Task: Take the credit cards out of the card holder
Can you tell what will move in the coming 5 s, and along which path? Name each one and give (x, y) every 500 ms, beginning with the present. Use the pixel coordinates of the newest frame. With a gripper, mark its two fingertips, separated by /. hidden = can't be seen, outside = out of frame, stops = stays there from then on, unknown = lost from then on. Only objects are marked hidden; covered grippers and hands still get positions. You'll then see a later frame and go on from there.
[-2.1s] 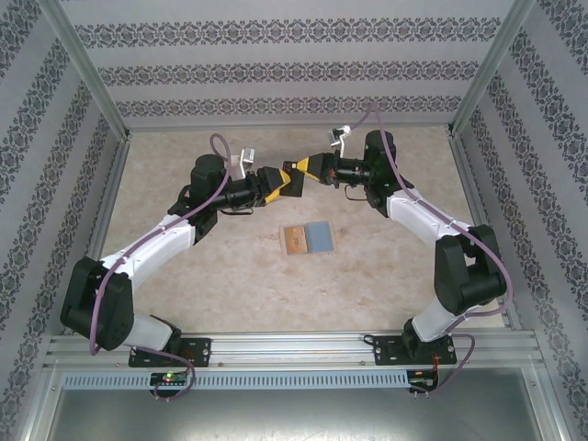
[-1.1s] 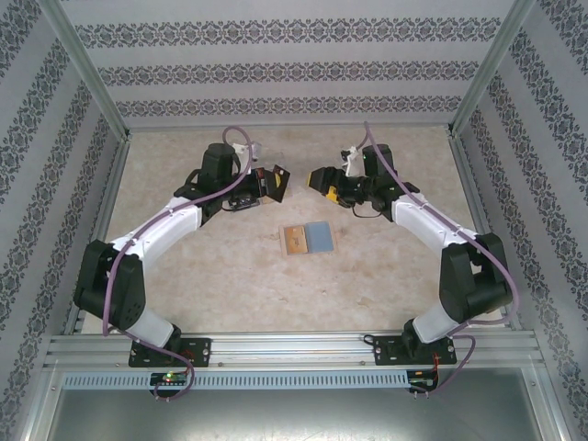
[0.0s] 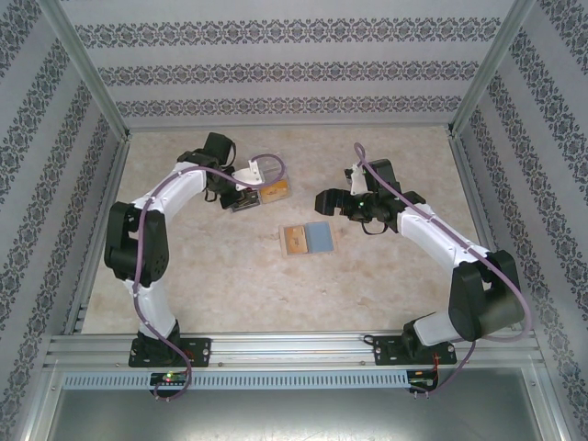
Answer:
robot's left gripper: (248, 196)/(248, 198) (250, 194)/(250, 195) (249, 193)/(249, 195) (248, 192)/(250, 197) (240, 166)/(247, 173) (252, 199)/(264, 201) (271, 222)/(285, 221) (273, 238)/(284, 234) (285, 246)/(290, 244) stops
robot's right gripper: (318, 204)/(342, 209) (317, 205)/(342, 210) (316, 205)/(340, 212) (313, 206)/(336, 212) (304, 222)/(323, 224) (297, 228)/(309, 229) (297, 231)/(307, 233) (298, 236)/(307, 239) (301, 238)/(307, 240) stops

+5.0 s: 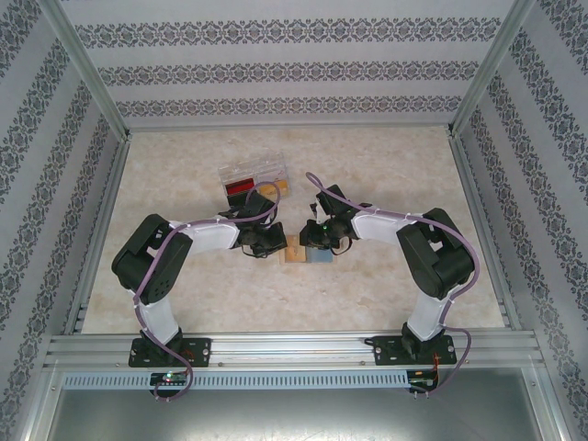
orange credit card: (295, 248) (295, 248) (296, 247) (296, 247) (297, 247) (299, 246) (300, 245) (300, 243) (310, 241) (313, 212) (305, 191)
robot's left gripper: (287, 246)/(287, 246) (287, 246)/(287, 246) (288, 246)/(288, 246) (288, 246)/(289, 246) (286, 247)/(289, 245) (291, 243)/(292, 242) (294, 244)/(294, 244) (294, 244)/(295, 244) (292, 242)/(301, 239) (286, 219)/(302, 210) (299, 199)/(307, 191)
robot's right gripper: (302, 242)/(307, 244) (303, 242)/(307, 244) (305, 242)/(310, 243) (303, 242)/(307, 243) (311, 241)/(312, 241) (310, 240)/(313, 241) (305, 238)/(309, 239) (304, 237)/(307, 238) (316, 234)/(316, 234) (322, 208)/(322, 208) (314, 184)/(314, 185)

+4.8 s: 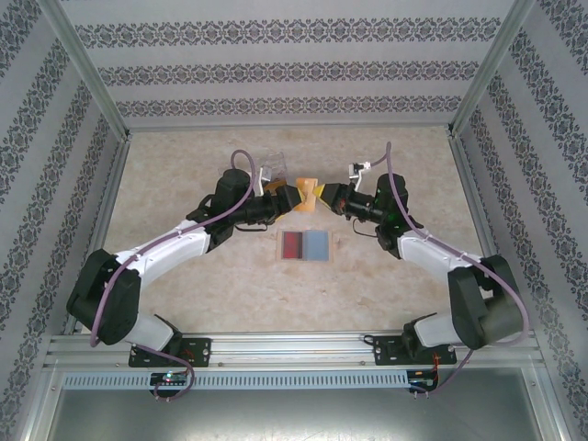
orange credit card: (306, 195) (304, 186) (293, 191) (283, 183) (286, 186) (277, 187) (276, 189) (275, 189) stops
robot's left gripper: (293, 207)/(305, 198) (302, 191)/(306, 186) (299, 194)/(299, 194) (280, 190)/(280, 190) (284, 187)/(284, 188) (276, 183)/(276, 183) (276, 185)/(276, 185) (274, 188)/(274, 189) (274, 186)/(274, 186) (272, 181)/(272, 181) (269, 179)/(272, 184)
robot's right gripper: (315, 190)/(316, 190) (314, 181)/(314, 181) (313, 186)/(316, 192) (317, 202)/(335, 215) (322, 202)/(343, 212) (322, 201)/(343, 213) (321, 200)/(342, 212) (320, 201)/(340, 213) (319, 201)/(339, 213) stops

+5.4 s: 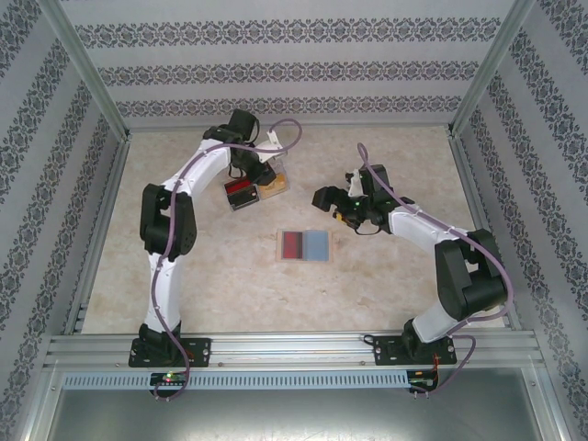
robot's left gripper: (269, 169)/(275, 178) (237, 155)/(258, 164) (203, 174)/(236, 172) (220, 212)/(246, 205) (269, 236)/(280, 232) (286, 242)/(293, 240) (286, 243)/(295, 239) (285, 243)/(294, 239) (287, 243)/(292, 241) (293, 242)/(296, 241) (292, 241)/(299, 239)
robot's right gripper: (314, 202)/(333, 214) (296, 229)/(315, 230) (296, 245)/(311, 243) (300, 247)/(312, 245) (302, 246)/(311, 245) (303, 246)/(311, 245) (304, 246)/(311, 245) (304, 245)/(311, 244) (304, 245)/(311, 244) (309, 243)/(321, 243) (307, 242)/(319, 243)

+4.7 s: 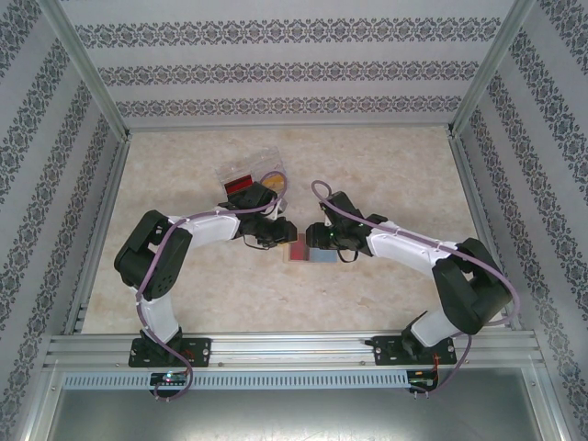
robot's right gripper: (311, 237)/(323, 238) (306, 246)/(316, 247) (305, 243)/(313, 244) (308, 244)/(313, 245) (309, 244)/(313, 245) (309, 244)/(313, 245) (309, 244)/(313, 245) (308, 244)/(313, 245) (305, 237)/(316, 238) stops

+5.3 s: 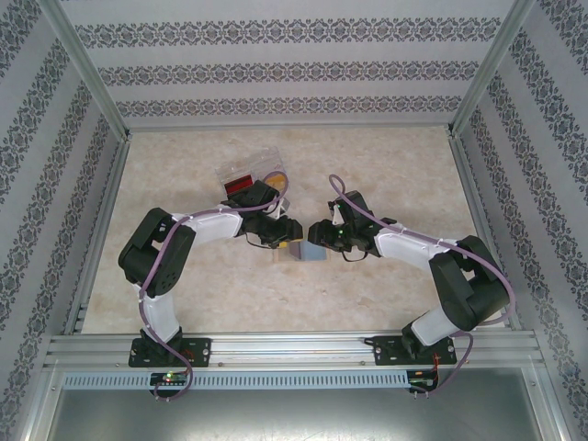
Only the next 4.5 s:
robot's left gripper: (296, 242)/(305, 238) (301, 240)/(308, 236) (302, 238)/(309, 234) (295, 243)/(299, 241) (292, 245)/(296, 243) (292, 245)/(296, 244) (293, 245)/(297, 243) (277, 228)/(285, 225) (261, 231)/(271, 225) (292, 241)/(299, 238)
robot's right gripper: (310, 236)/(320, 240) (310, 239)/(320, 242) (319, 233)/(330, 237) (314, 241)/(323, 244) (314, 241)/(324, 245) (313, 242)/(323, 246) (309, 242)/(319, 245) (294, 233)/(303, 237) (282, 231)/(293, 236) (316, 233)/(323, 236)

